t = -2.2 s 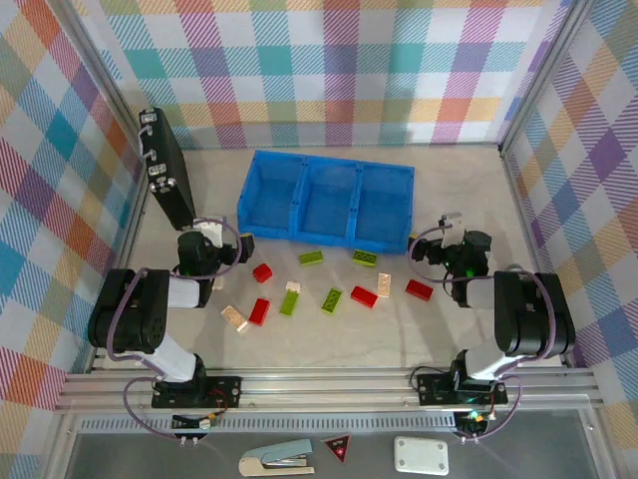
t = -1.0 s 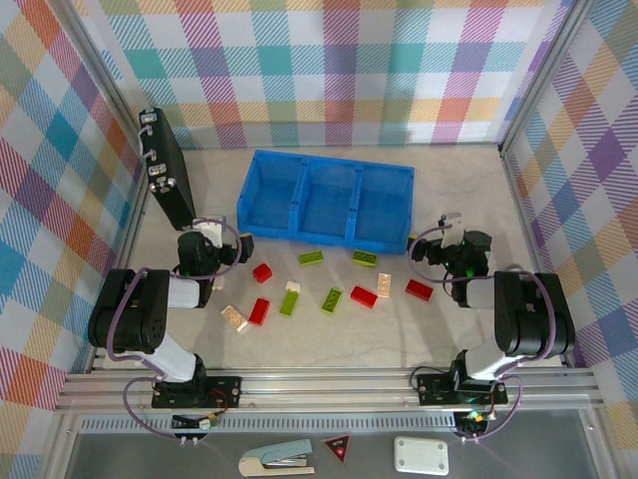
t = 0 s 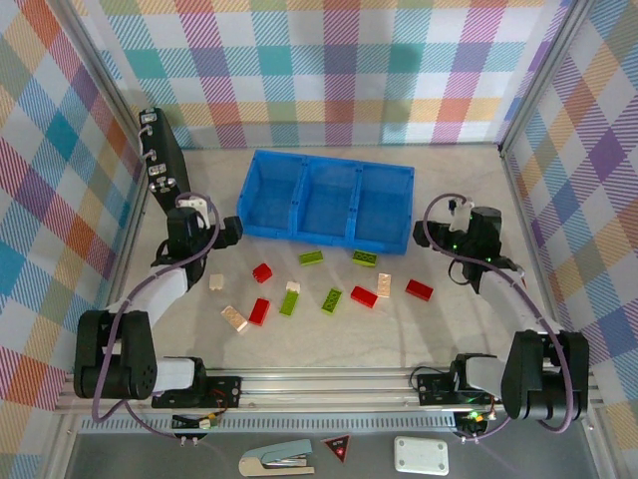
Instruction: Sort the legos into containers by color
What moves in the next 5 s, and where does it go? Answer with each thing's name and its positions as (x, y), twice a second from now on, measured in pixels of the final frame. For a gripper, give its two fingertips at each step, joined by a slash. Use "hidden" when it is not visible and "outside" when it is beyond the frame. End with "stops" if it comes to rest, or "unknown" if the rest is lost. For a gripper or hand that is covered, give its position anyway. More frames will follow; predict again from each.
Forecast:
small cream lego brick: (216, 282) (216, 282) (216, 282) (216, 282) (216, 282) (216, 282) (218, 282) (220, 276) hidden hidden (275, 213)
robot's left gripper: (201, 225)/(233, 220) (206, 225)/(235, 215) (222, 261)/(251, 251) (222, 276)/(252, 267) (207, 287)/(236, 279) (207, 287)/(228, 281) (212, 285)/(225, 281) (215, 280)/(225, 278) (234, 235)/(244, 233) (265, 209)/(274, 208) (272, 214)/(281, 214)
robot's right gripper: (417, 226)/(443, 228) (387, 256)/(403, 261) (373, 253)/(388, 258) (374, 229)/(388, 234) (376, 217)/(391, 221) (390, 229)/(406, 232) (395, 236)/(411, 239) (398, 236)/(414, 239) (403, 236)/(420, 239) (407, 241)/(425, 244) (412, 245)/(430, 248)

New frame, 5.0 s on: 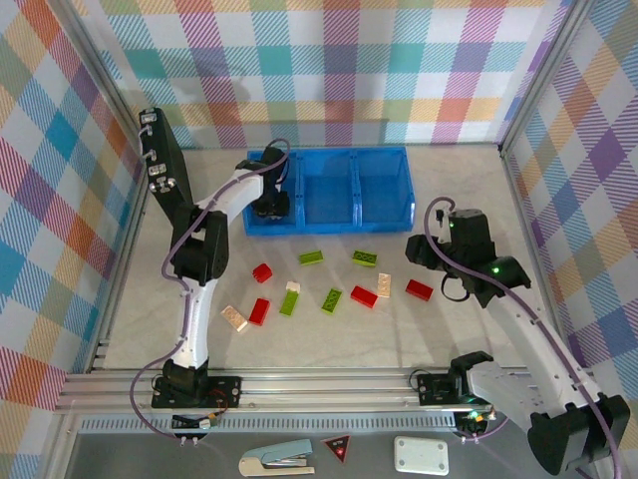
long red lego brick: (419, 289) (419, 289) (419, 289) (419, 289) (419, 289) (419, 289) (420, 291) (421, 285) (414, 253) (400, 221) (389, 207)
robot's left gripper: (272, 214)/(281, 214) (271, 214)/(283, 213) (267, 202)/(280, 201) (252, 203)/(266, 204) (225, 224)/(240, 225) (222, 232)/(236, 234) stops
robot's right gripper: (412, 245)/(431, 248) (403, 252)/(428, 256) (401, 258)/(426, 262) (404, 260)/(437, 270) (409, 272)/(441, 290) (407, 284)/(436, 300) (410, 287)/(433, 299) (413, 285)/(434, 295) (403, 250)/(425, 255) (386, 219)/(408, 221) (375, 205)/(395, 206)

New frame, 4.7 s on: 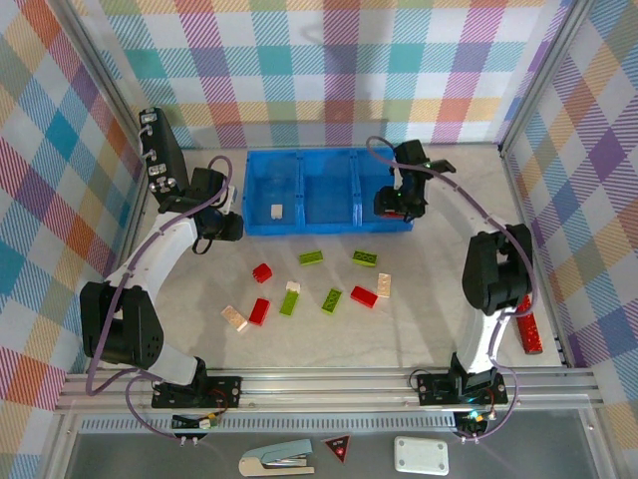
long red lego brick: (395, 211) (385, 205) (380, 212) stops
robot's left gripper: (222, 229)/(235, 230) (221, 228)/(234, 229) (221, 228)/(234, 229) (220, 228)/(234, 229) (219, 227)/(233, 229) (222, 228)/(237, 229) (238, 238)/(255, 238) (267, 263)/(283, 263) (281, 277)/(297, 279) (286, 287)/(302, 289) (288, 286)/(300, 288)
robot's right gripper: (381, 211)/(402, 212) (372, 204)/(392, 205) (368, 212)/(388, 212) (368, 219)/(388, 219) (368, 218)/(391, 218) (373, 207)/(397, 206) (381, 225)/(406, 225) (382, 240)/(407, 241) stops

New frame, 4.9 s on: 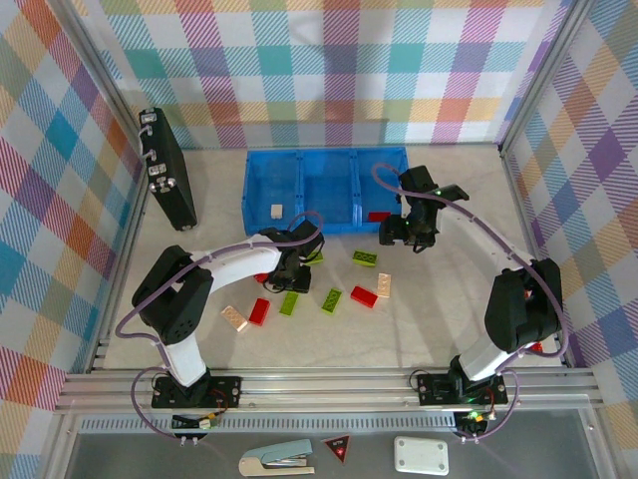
robot's left gripper: (288, 286)/(300, 288) (288, 279)/(300, 281) (287, 256)/(300, 258) (268, 226)/(280, 227) (257, 202)/(269, 202) (265, 191)/(277, 192) (267, 201)/(278, 201) (267, 203)/(279, 203) (267, 201)/(279, 200) (258, 194)/(271, 194) (229, 214)/(243, 213)
robot's right gripper: (386, 241)/(410, 241) (388, 241)/(412, 242) (391, 244)/(416, 245) (398, 257)/(424, 258) (402, 264)/(427, 265) (405, 264)/(431, 266) (406, 266)/(432, 268) (407, 266)/(433, 268) (405, 266)/(432, 268) (395, 266)/(419, 268) (379, 271)/(402, 272)

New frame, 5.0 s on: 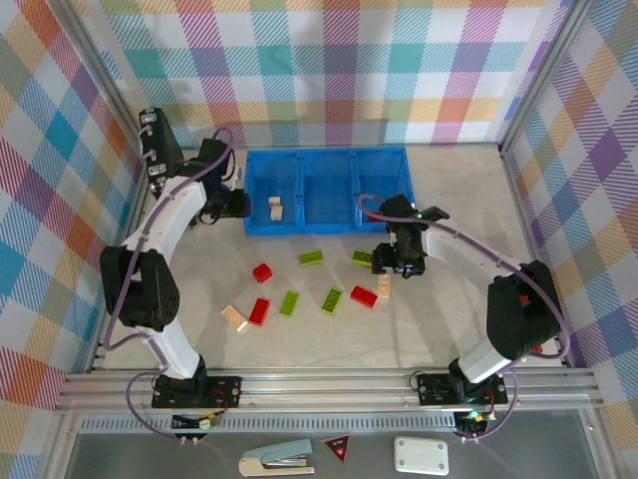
long cream lego brick: (384, 285) (384, 285) (384, 285) (383, 285) (383, 285) (382, 282) (362, 263) (319, 242) (281, 226) hidden hidden
robot's left gripper: (229, 213)/(243, 213) (224, 229)/(238, 229) (224, 224)/(239, 224) (224, 224)/(239, 225) (225, 224)/(239, 225) (225, 225)/(239, 225) (226, 226)/(240, 226) (227, 226)/(240, 226) (225, 225)/(238, 225) stops
robot's right gripper: (379, 271)/(403, 272) (375, 274)/(398, 277) (374, 282)/(393, 285) (376, 285)/(391, 287) (377, 285)/(389, 287) (379, 285)/(391, 286) (361, 262)/(373, 262) (312, 239)/(324, 239) (275, 227)/(286, 226) (257, 212)/(268, 211) (256, 213)/(269, 211)

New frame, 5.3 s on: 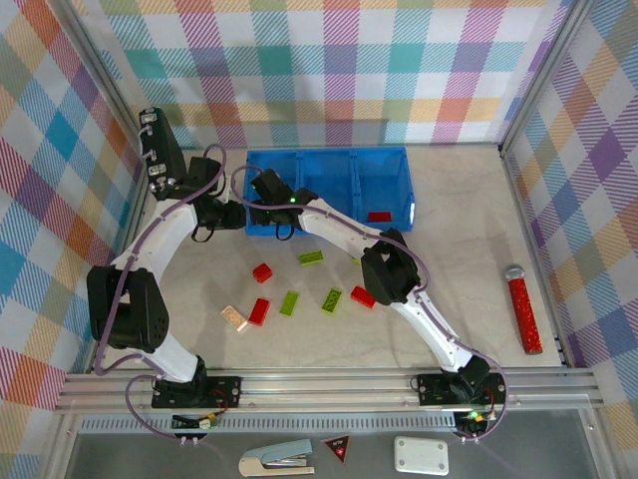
robot's right gripper: (256, 214)/(269, 212) (259, 222)/(274, 218) (287, 255)/(300, 247) (326, 284)/(337, 271) (332, 304)/(350, 280) (325, 312)/(343, 284) (328, 316)/(344, 290) (329, 316)/(343, 294) (329, 314)/(341, 295) (324, 311)/(342, 299) (319, 294)/(340, 291)

